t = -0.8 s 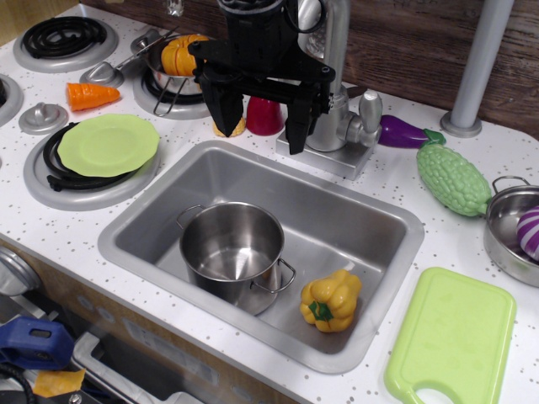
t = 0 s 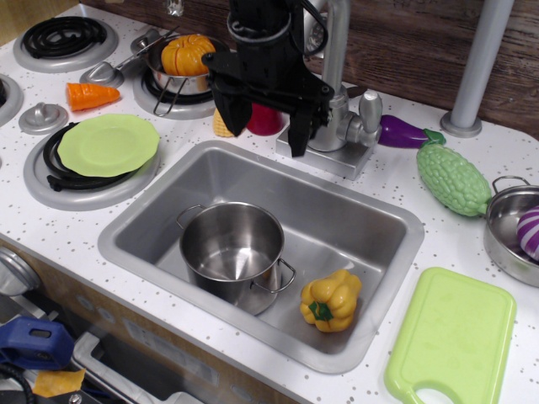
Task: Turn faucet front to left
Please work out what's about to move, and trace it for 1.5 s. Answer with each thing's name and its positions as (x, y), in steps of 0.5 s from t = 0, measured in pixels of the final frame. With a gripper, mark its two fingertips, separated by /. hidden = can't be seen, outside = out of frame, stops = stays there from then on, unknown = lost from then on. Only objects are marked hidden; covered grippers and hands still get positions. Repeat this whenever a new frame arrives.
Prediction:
black gripper: (236, 136)/(297, 156) (237, 104)/(296, 125) (234, 80)/(283, 98) (224, 64)/(254, 77)

